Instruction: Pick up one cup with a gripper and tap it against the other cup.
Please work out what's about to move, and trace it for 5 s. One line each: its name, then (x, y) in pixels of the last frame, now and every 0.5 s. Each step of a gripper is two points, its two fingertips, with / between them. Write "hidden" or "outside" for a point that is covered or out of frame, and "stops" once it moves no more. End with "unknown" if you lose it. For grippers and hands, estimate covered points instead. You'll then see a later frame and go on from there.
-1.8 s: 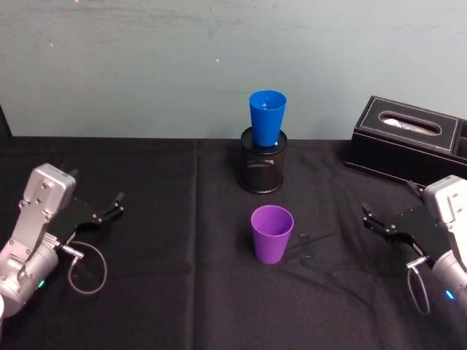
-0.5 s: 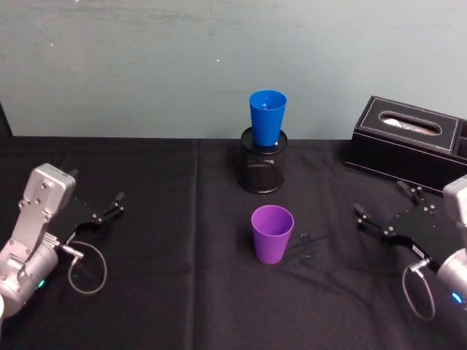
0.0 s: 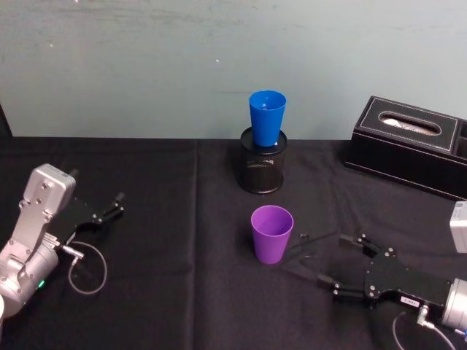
robot's right gripper: (320, 281)/(340, 243) (296, 276)/(316, 238) (280, 264)/(301, 229) (270, 254)/(292, 221) (263, 242)/(287, 213) (257, 242)/(281, 213) (256, 243)/(280, 214) (258, 239)/(276, 217) stops

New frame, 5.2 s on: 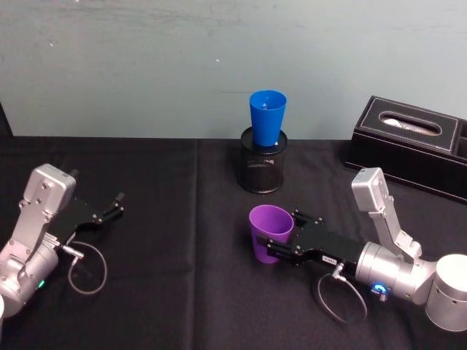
purple plastic cup: (270, 233) (274, 221) (279, 198) (279, 189) (278, 180) (278, 174) (278, 174) (278, 174) (278, 174) (278, 174) (274, 166)
robot's right gripper: (259, 239)/(276, 217) (262, 229)/(278, 209) (270, 195)/(285, 175) (268, 179)/(283, 156) (267, 180)/(282, 157) stops

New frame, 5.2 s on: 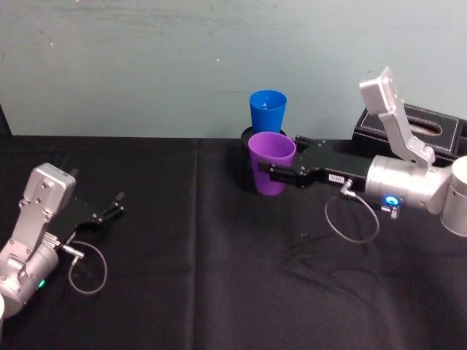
purple plastic cup: (271, 162) (267, 143) (268, 129) (268, 124) (268, 124) (268, 124) (268, 124) (268, 124) (267, 123) (268, 131) (273, 151)
robot's right gripper: (260, 165)/(276, 145) (255, 144)/(273, 127) (257, 129)/(276, 115) (256, 125)/(275, 110) (256, 125)/(275, 110) (256, 125)/(275, 111) (256, 125)/(275, 111) (256, 125)/(275, 111) (256, 125)/(275, 111) (253, 132)/(271, 116) (262, 155)/(278, 135)

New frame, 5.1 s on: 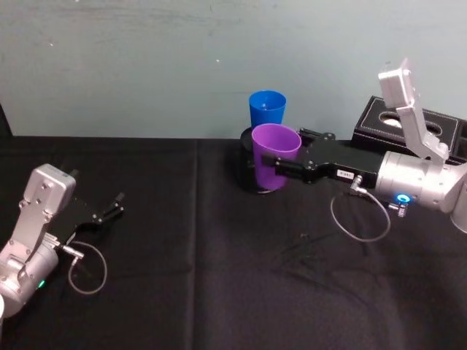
purple plastic cup: (274, 155) (274, 168) (273, 172) (272, 176) (272, 176) (272, 181) (273, 189) (273, 196) (275, 222) (274, 235) (274, 238)
robot's right gripper: (264, 159)/(279, 138) (261, 184)/(276, 160) (262, 183)/(277, 159) (262, 182)/(277, 158) (262, 182)/(277, 158) (262, 182)/(277, 158) (262, 182)/(277, 158) (263, 203)/(277, 179) (266, 232)/(279, 207) (265, 245)/(276, 219) (265, 247)/(277, 221)

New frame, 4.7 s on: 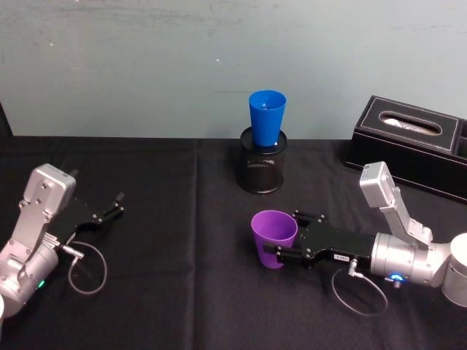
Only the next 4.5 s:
robot's right gripper: (265, 247)/(277, 221) (265, 247)/(277, 221) (265, 247)/(277, 221) (265, 247)/(277, 221) (265, 247)/(277, 221) (265, 247)/(277, 221) (264, 252)/(280, 217) (268, 228)/(287, 191) (317, 186)/(353, 164) (317, 190)/(352, 167)

